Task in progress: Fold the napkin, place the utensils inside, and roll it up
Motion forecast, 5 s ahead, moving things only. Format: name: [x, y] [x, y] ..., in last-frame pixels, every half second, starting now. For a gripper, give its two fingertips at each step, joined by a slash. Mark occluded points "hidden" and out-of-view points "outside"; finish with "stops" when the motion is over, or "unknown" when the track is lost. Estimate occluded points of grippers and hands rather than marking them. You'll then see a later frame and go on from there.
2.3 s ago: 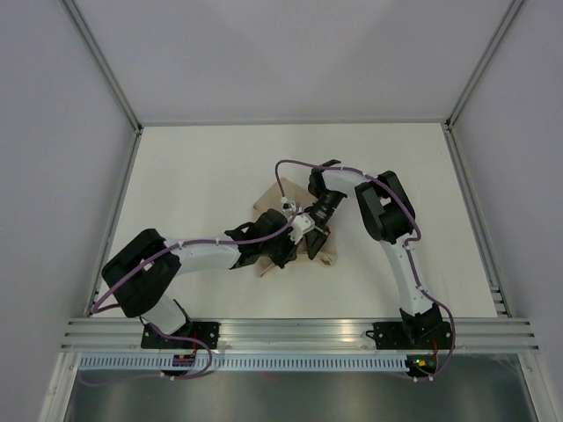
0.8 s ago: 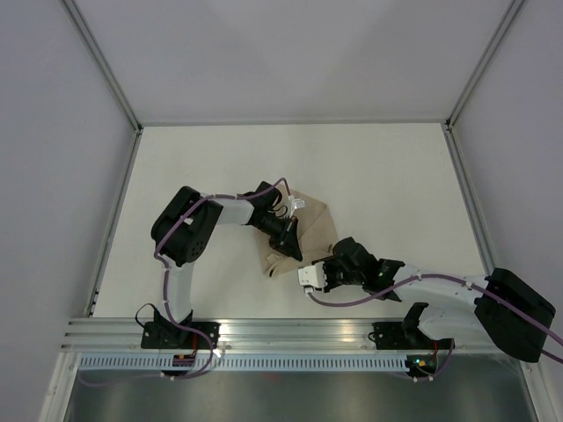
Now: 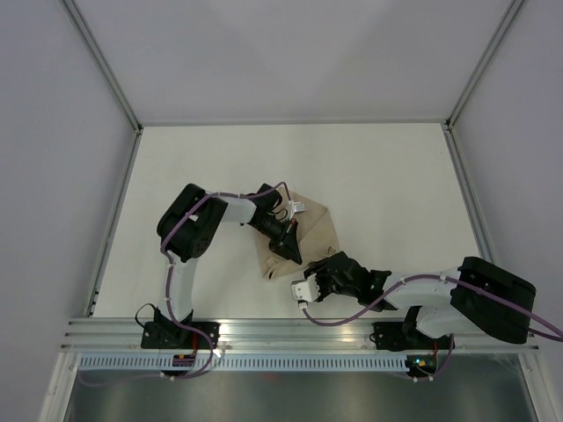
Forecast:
robot's left gripper: [301, 264]/[301, 264] [301, 265]/[301, 265] [300, 265]/[300, 265] [298, 265]/[299, 264] [287, 246]/[294, 245] [239, 207]/[249, 205] [259, 221]/[274, 226] [297, 253]/[310, 270] [295, 254]/[305, 272] [295, 255]/[301, 266] [301, 260]/[301, 262]
robot's right gripper: [310, 274]/[308, 265] [304, 272]/[302, 262] [301, 268]/[300, 266] [300, 269]/[300, 267] [301, 267]/[300, 266] [302, 263]/[302, 262] [302, 260]/[302, 259] stops

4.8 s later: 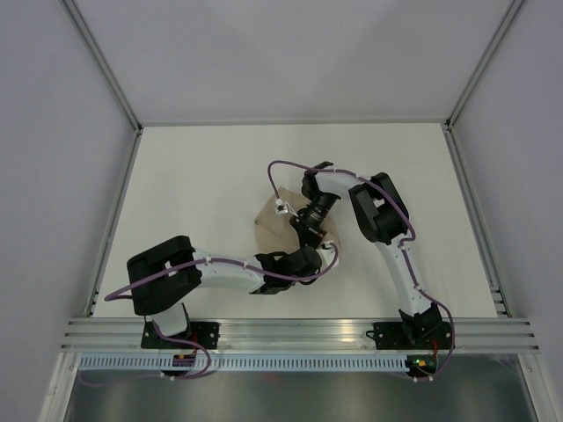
beige cloth napkin: [295, 233] [296, 232] [300, 233] [307, 237] [304, 250] [296, 256] [293, 257] [292, 259] [290, 260] [295, 255] [303, 252]
robot's left gripper: [299, 261]/[300, 262] [303, 260]/[304, 262] [306, 261]/[307, 262] [315, 262]/[315, 263] [311, 274]/[312, 274] [308, 278]/[308, 278] [305, 279]/[306, 279] [305, 280]/[306, 280] [304, 281]/[304, 281] [296, 266]/[300, 266] [247, 191]/[257, 191]
robot's right gripper: [303, 259]/[303, 258] [310, 239]/[310, 236] [326, 204]/[327, 203] [351, 209]/[351, 209] [340, 248]/[340, 243] [326, 284]/[323, 271] [321, 283]/[318, 270] [316, 280]/[312, 267] [310, 275]/[309, 272] [310, 276]/[309, 273] [315, 274]/[314, 272]

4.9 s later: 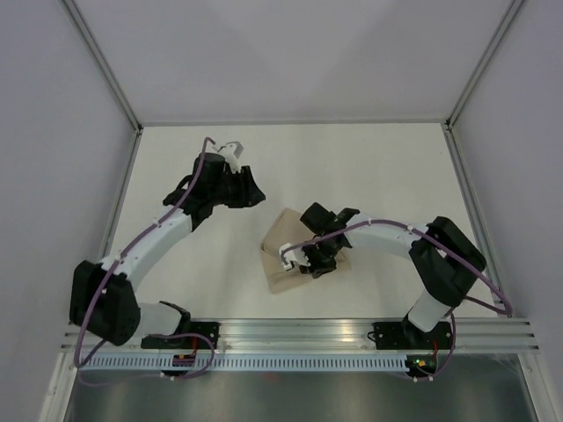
beige cloth napkin: [302, 252] [310, 249] [312, 249] [313, 248] [315, 248] [317, 247] [320, 246] stops
robot's left gripper: [254, 197]/[264, 197] [246, 209]/[258, 211] [285, 239]/[298, 250] [305, 261]/[315, 277] [308, 261]/[314, 270] [313, 265]/[313, 265] [317, 262]/[317, 262] stops
robot's right gripper: [314, 276]/[313, 274] [319, 271]/[319, 270] [320, 271]/[319, 270] [320, 271]/[319, 270] [320, 271]/[319, 270] [320, 270]/[320, 270] [321, 254]/[322, 251] [338, 211]/[342, 204] [339, 256]/[340, 243] [332, 278]/[330, 266] [328, 276]/[326, 264]

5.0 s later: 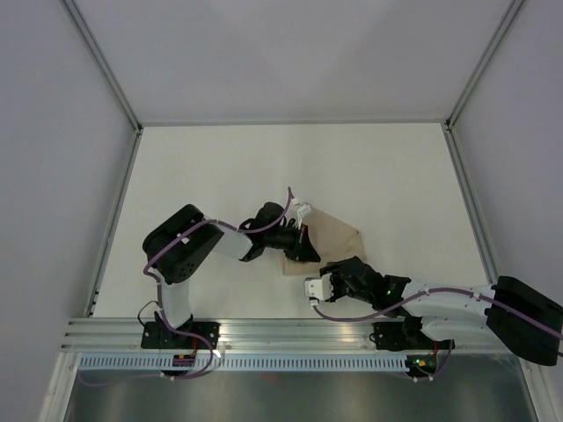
beige cloth napkin: [322, 245] [322, 245] [310, 250] [306, 249] [307, 250] [312, 253] [312, 254] [316, 253] [320, 251] stops
robot's left gripper: [318, 261]/[318, 261] [318, 260]/[318, 260] [296, 250]/[304, 252] [242, 210]/[255, 210] [262, 211]/[277, 219] [293, 247]/[303, 260] [301, 257]/[310, 271] [309, 262]/[310, 264] [315, 260]/[315, 260] stops
robot's right gripper: [327, 275]/[326, 264] [325, 264]/[325, 263] [317, 270]/[317, 269] [311, 261]/[310, 260] [312, 261]/[311, 261] [313, 265]/[313, 264] [314, 264]/[314, 264] [315, 263]/[315, 263] [322, 247]/[323, 242] [345, 217]/[349, 207] [340, 269]/[341, 253]

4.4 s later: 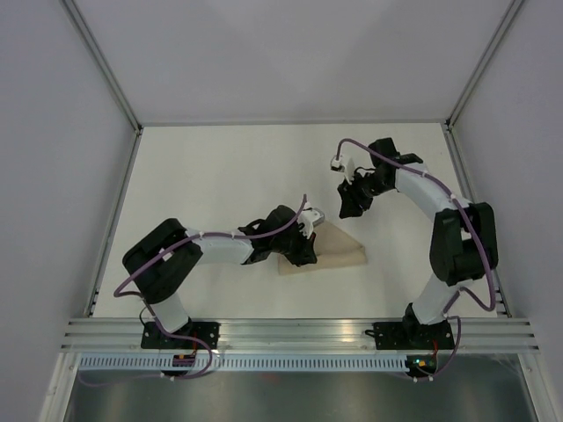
robot's left gripper: [316, 260]/[316, 260] [318, 261]/[318, 261] [317, 265]/[317, 265] [315, 266]/[315, 266] [307, 261]/[312, 261] [280, 235]/[288, 235] [295, 235]/[306, 243] [316, 246]/[324, 257] [318, 256]/[321, 260] [319, 254]/[322, 258] [315, 255]/[318, 257]
robot's right gripper: [340, 216]/[343, 208] [339, 258]/[341, 243] [334, 275]/[333, 258] [327, 273]/[326, 265] [325, 265]/[325, 263] [325, 249]/[325, 248] [326, 250]/[326, 249] [328, 256]/[328, 255] [329, 256]/[329, 255] [344, 233]/[345, 225] [348, 262]/[349, 245]

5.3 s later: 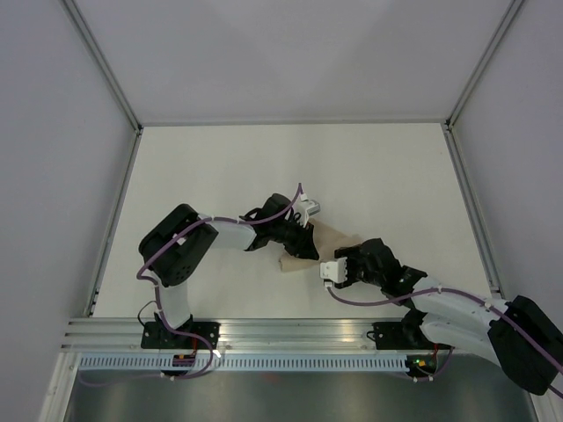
robot's left gripper: [316, 256]/[318, 258] [317, 258]/[319, 260] [314, 256]/[316, 258] [288, 220]/[298, 225] [243, 195]/[258, 197] [295, 233]/[307, 245] [316, 247]/[325, 261] [320, 254]/[322, 258] [324, 251]/[326, 254] stops
robot's right gripper: [339, 265]/[339, 249] [332, 264]/[331, 252] [326, 258]/[326, 255] [324, 264]/[324, 261] [325, 258]/[324, 256] [327, 258]/[327, 257] [328, 259]/[328, 258] [330, 258]/[329, 255] [346, 231]/[347, 222] [341, 257]/[343, 240] [335, 264]/[335, 249]

